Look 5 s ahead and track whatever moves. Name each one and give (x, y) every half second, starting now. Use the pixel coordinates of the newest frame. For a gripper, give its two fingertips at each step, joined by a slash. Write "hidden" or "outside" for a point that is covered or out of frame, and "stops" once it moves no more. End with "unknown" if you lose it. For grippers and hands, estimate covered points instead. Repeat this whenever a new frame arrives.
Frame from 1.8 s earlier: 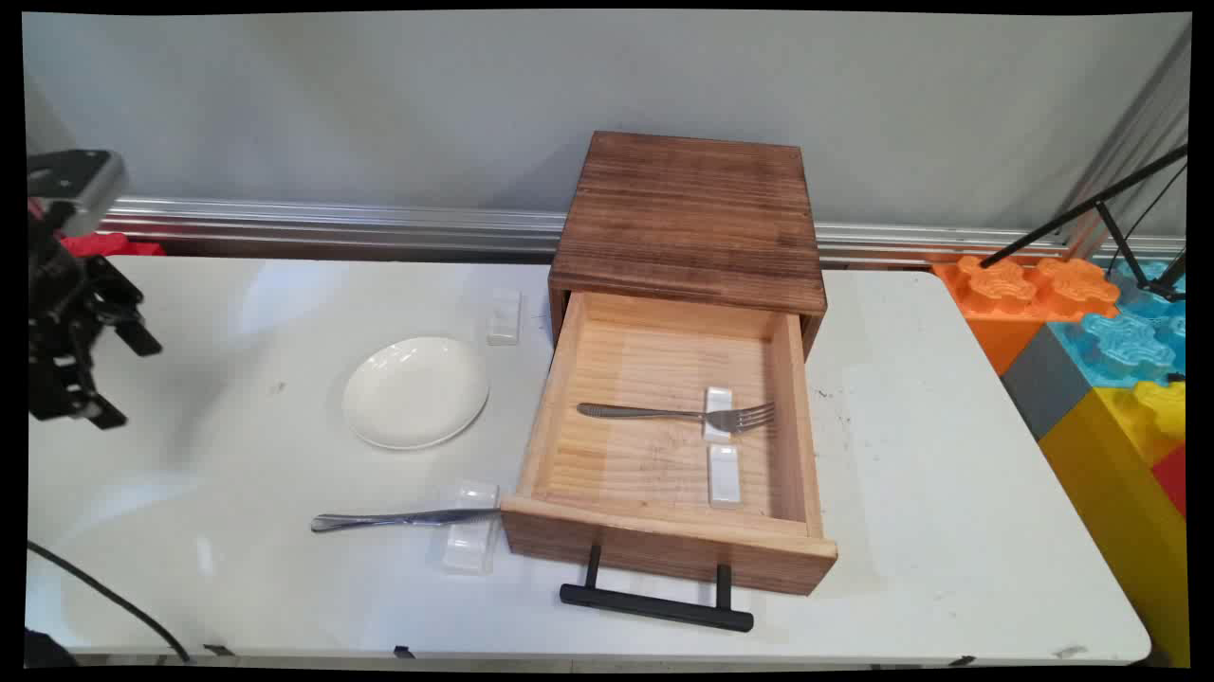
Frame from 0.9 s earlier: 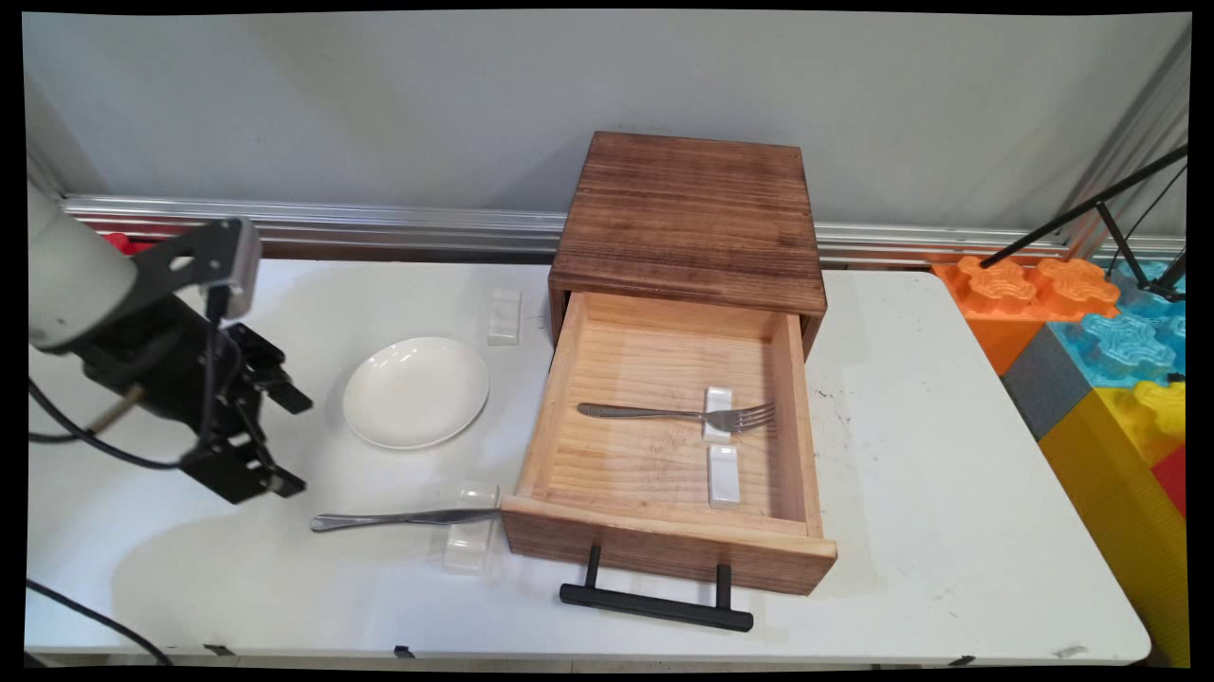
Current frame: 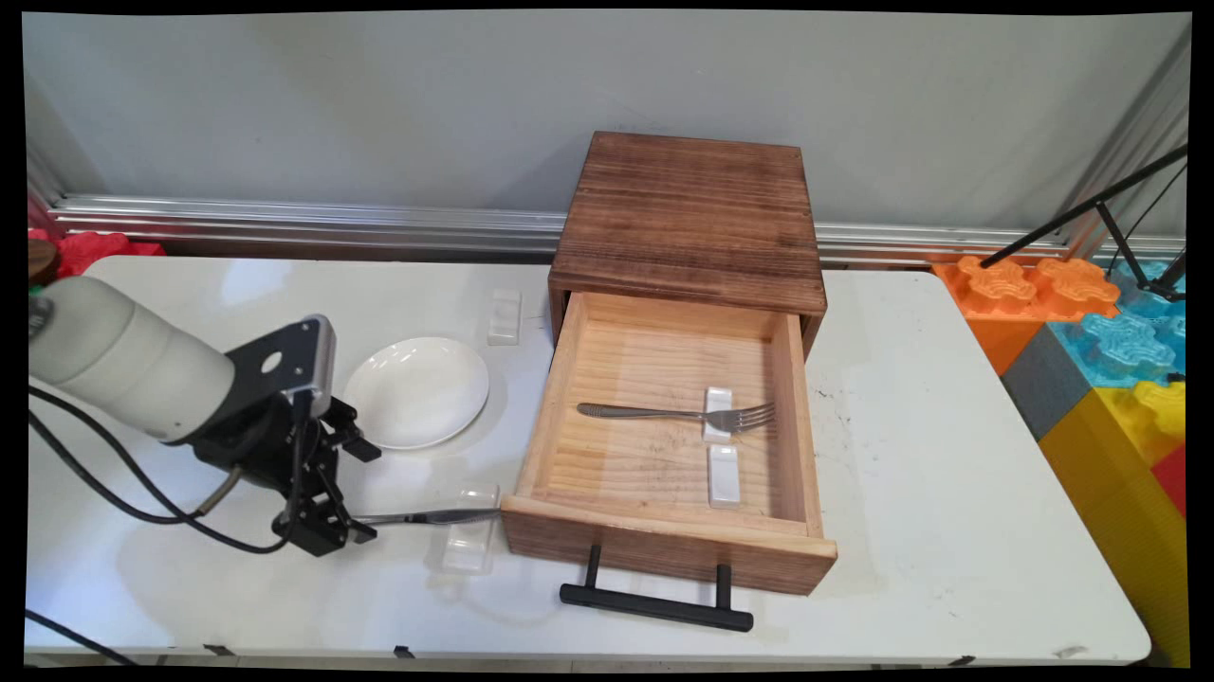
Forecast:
silver table knife: (408, 517) (408, 517) (408, 517) (408, 517) (407, 520) (404, 524) (383, 513) (355, 484) (372, 428) (422, 371) (493, 341)
black robot gripper: (376, 455)/(372, 536) (386, 467)/(377, 549) (394, 475)/(384, 555) (402, 481)/(391, 557) (411, 503)/(404, 543) (412, 518)/(407, 534) (388, 507)/(383, 524) (357, 479)/(352, 496) (375, 424)/(369, 443) (424, 368)/(419, 388) (491, 339)/(486, 358)

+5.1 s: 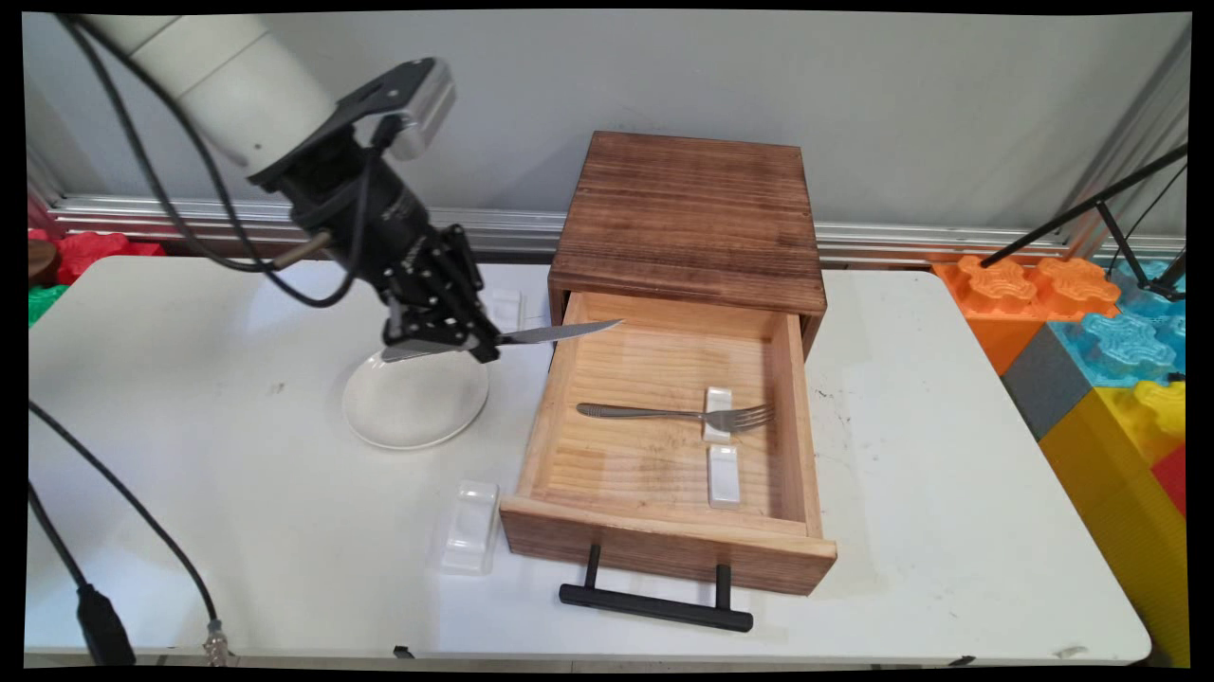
silver table knife: (503, 339) (563, 338) (613, 350) (649, 363) (667, 388) (673, 415) (672, 436) (667, 452) (663, 463) (662, 469) (661, 473)
black robot gripper: (501, 337)/(495, 356) (561, 336)/(556, 357) (613, 349)/(607, 369) (645, 361)/(640, 382) (664, 386)/(660, 405) (671, 413)/(667, 432) (671, 434)/(668, 452) (667, 450)/(663, 467) (663, 461)/(659, 478) (662, 465)/(658, 482) (663, 457)/(658, 490)

